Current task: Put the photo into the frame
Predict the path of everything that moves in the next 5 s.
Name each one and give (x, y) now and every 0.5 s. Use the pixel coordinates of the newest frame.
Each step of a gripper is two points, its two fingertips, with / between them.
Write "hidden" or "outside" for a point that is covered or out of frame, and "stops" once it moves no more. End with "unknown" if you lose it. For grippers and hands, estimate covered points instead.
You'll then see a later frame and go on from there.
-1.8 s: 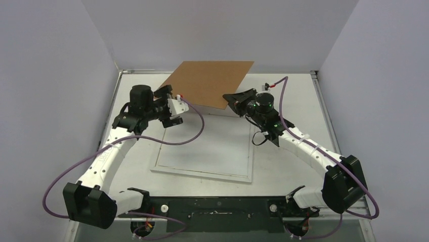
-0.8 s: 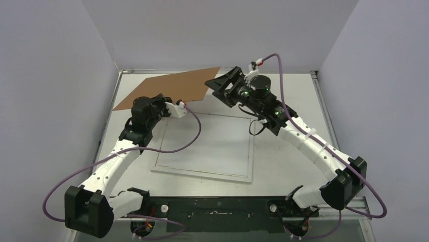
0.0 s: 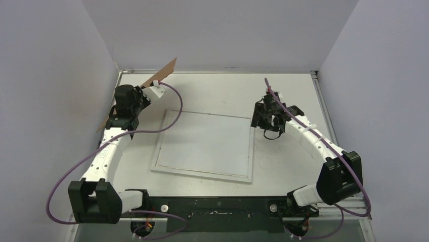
brown backing board: (139, 92) (137, 93) (137, 93) (137, 93) (137, 93) (137, 93) (136, 93) (133, 91) (131, 90) stops
white picture frame: (206, 144) (206, 144) (206, 144) (206, 144) (206, 144) (207, 142) (208, 134) (209, 133) stops
robot's right gripper: (253, 125)/(265, 128) (250, 135)/(260, 136) (249, 137)/(257, 138) (250, 137)/(257, 138) (250, 137)/(256, 137) (250, 134)/(254, 134) (248, 114)/(251, 114) (242, 104)/(246, 100) (245, 89)/(264, 83) (225, 139)/(244, 146) (221, 152)/(237, 164)

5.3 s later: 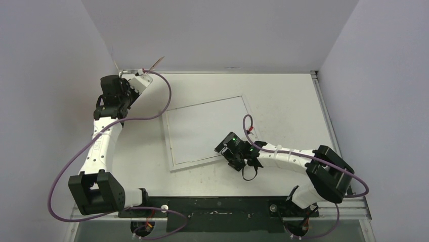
brown backing board: (129, 89) (129, 89) (129, 89) (129, 89) (134, 88) (140, 87) (140, 85) (134, 78) (132, 75) stops
white picture frame: (209, 130) (209, 130) (209, 130) (210, 130) (217, 130) (224, 130) (225, 130) (225, 130) (225, 130) (225, 130) (228, 137)
robot's left gripper: (128, 92)/(129, 93) (128, 92)/(129, 93) (128, 92)/(129, 93) (128, 92)/(129, 93) (128, 92)/(129, 93) (143, 92)/(144, 93) (144, 91)/(145, 92) (128, 83)/(130, 83) (126, 83)/(127, 83) stops
robot's right gripper: (216, 150)/(229, 163) (216, 153)/(225, 163) (217, 152)/(225, 161) (219, 153)/(227, 160) (229, 151)/(237, 157) (246, 150)/(259, 157) (244, 141)/(260, 149) (184, 144)/(198, 139) (180, 149)/(190, 142) (182, 150)/(188, 145) (186, 155)/(188, 152)

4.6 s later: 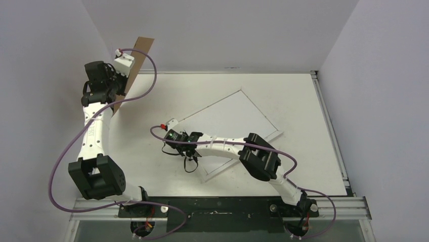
brown backing board: (131, 76) (130, 76) (133, 77) (141, 82) (149, 87) (156, 90) (161, 91) (155, 98) (147, 119) (149, 123) (150, 125)
white picture frame: (225, 130) (229, 139) (231, 144) stops
robot's left gripper: (124, 82)/(125, 83) (123, 82)/(124, 83) (129, 84)/(130, 85) (143, 88)/(143, 89) (156, 93)/(157, 94) (164, 98)/(166, 99) (169, 100)/(172, 102) (161, 105)/(165, 108) (155, 122)/(168, 130) (160, 133)/(176, 140) (179, 139)/(192, 148)
robot's right gripper: (184, 148)/(187, 146) (192, 164)/(194, 161) (204, 180)/(209, 168) (216, 141)/(236, 136) (249, 142)/(269, 148) (258, 146)/(277, 155) (260, 142)/(278, 152) stops

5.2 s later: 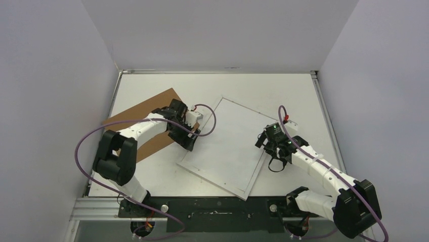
robot's left gripper: (181, 142)/(192, 150) (184, 146)/(191, 151) (186, 147)/(189, 150) (186, 148)/(189, 150) (186, 148)/(189, 150) (186, 148)/(189, 150) (185, 146)/(190, 149) (184, 140)/(190, 143) (185, 139)/(190, 142) stops
robot's right gripper: (260, 145)/(278, 155) (259, 146)/(276, 156) (258, 147)/(276, 157) (258, 147)/(275, 158) (258, 147)/(275, 158) (262, 148)/(277, 158) (262, 152)/(275, 160) (260, 151)/(273, 160) (259, 152)/(271, 160) (261, 151)/(270, 156) (261, 150)/(268, 154)

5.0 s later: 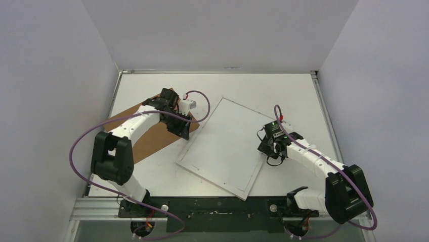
robot's left gripper: (183, 136)/(189, 139) (183, 136)/(188, 138) (183, 136)/(188, 139) (183, 136)/(188, 139) (182, 137)/(187, 139) (180, 136)/(185, 139) (179, 137)/(185, 139) (176, 137)/(183, 139) (176, 137)/(183, 139) (170, 135)/(177, 138) (141, 119)/(142, 119)
robot's right gripper: (261, 150)/(267, 154) (261, 154)/(267, 157) (261, 154)/(266, 156) (262, 154)/(266, 156) (260, 152)/(264, 154) (250, 154)/(260, 159) (246, 167)/(257, 172) (247, 171)/(256, 174) (249, 173)/(254, 175) (247, 171)/(257, 175) (219, 116)/(237, 118)

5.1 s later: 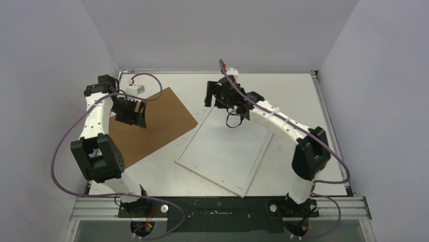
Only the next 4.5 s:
brown backing board: (149, 125) (149, 125) (149, 125) (149, 125) (149, 125) (153, 124) (159, 123) (158, 124) stops
white picture frame: (229, 142) (229, 142) (229, 142) (235, 144) (240, 146) stops
robot's left gripper: (133, 124)/(145, 126) (112, 129)/(131, 132) (98, 126)/(121, 127) (98, 139)/(119, 142) (92, 145)/(109, 151) (95, 140)/(111, 148) (104, 128)/(119, 136) (105, 122)/(123, 126) (114, 137)/(128, 136) (117, 138)/(123, 137)
robot's right gripper: (206, 102)/(224, 102) (187, 103)/(203, 100) (181, 110)/(197, 108) (199, 105)/(214, 105) (183, 106)/(198, 105) (178, 110)/(193, 110) (187, 120)/(203, 121) (186, 112)/(202, 112) (185, 112)/(201, 113) (180, 113)/(195, 115)

